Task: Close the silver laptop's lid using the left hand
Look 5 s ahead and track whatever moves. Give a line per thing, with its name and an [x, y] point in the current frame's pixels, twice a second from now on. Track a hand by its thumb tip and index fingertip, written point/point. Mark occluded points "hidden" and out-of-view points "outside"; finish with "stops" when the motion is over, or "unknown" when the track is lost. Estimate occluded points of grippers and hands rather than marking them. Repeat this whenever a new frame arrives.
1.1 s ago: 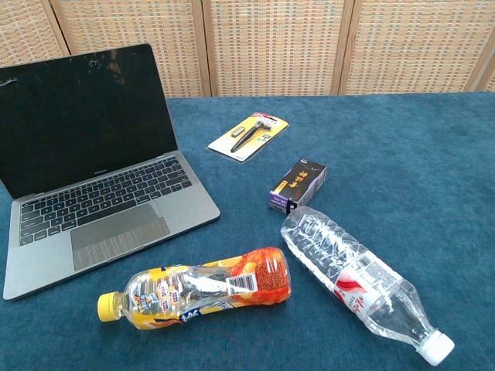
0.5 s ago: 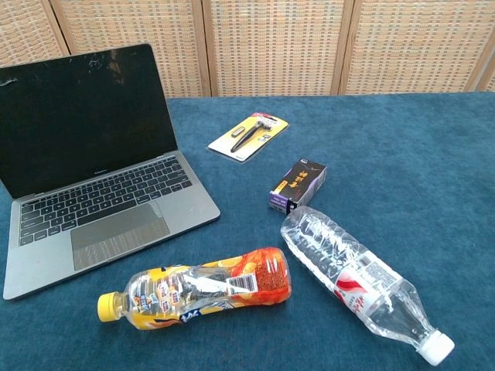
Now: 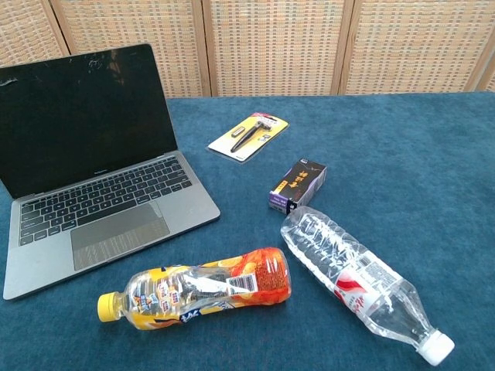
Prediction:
five-fingered robot hand: outside outside outside [0, 46]/[17, 19] [0, 29]/[49, 10] [7, 30]/[52, 19] [12, 40]/[54, 34] [15, 51]/[56, 47] [19, 51]/[62, 58] [26, 49]/[66, 64] [40, 53]/[78, 71]

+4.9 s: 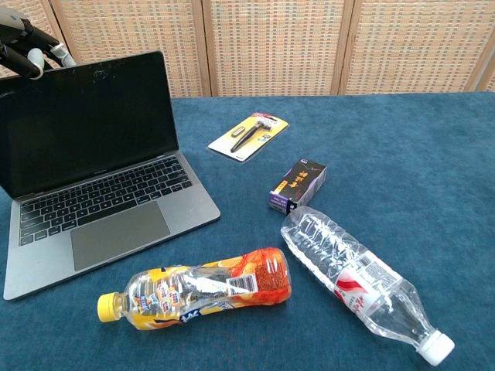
silver laptop: [93, 170] [94, 178] [96, 185] [97, 195] [99, 208] [101, 216] [103, 217] stops
five-fingered robot hand: [36, 51]/[74, 68] [57, 63]/[95, 82] [78, 74]/[115, 96] [92, 91]/[128, 115] [111, 114]/[145, 142] [123, 132]/[157, 160] [129, 150]/[161, 178] [136, 170]/[166, 197] [138, 179]/[166, 205] [130, 173]/[155, 172] [109, 166]/[128, 98]

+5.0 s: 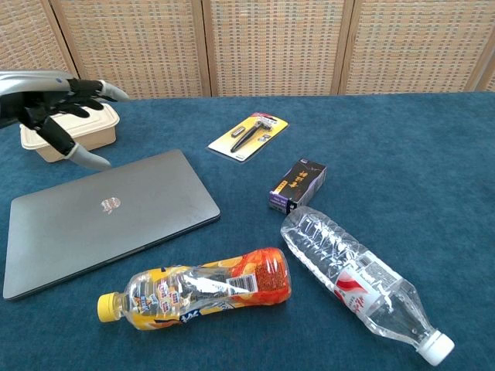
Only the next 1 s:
five-fingered robot hand: [109, 166]/[128, 98] [0, 139]/[12, 72] outside

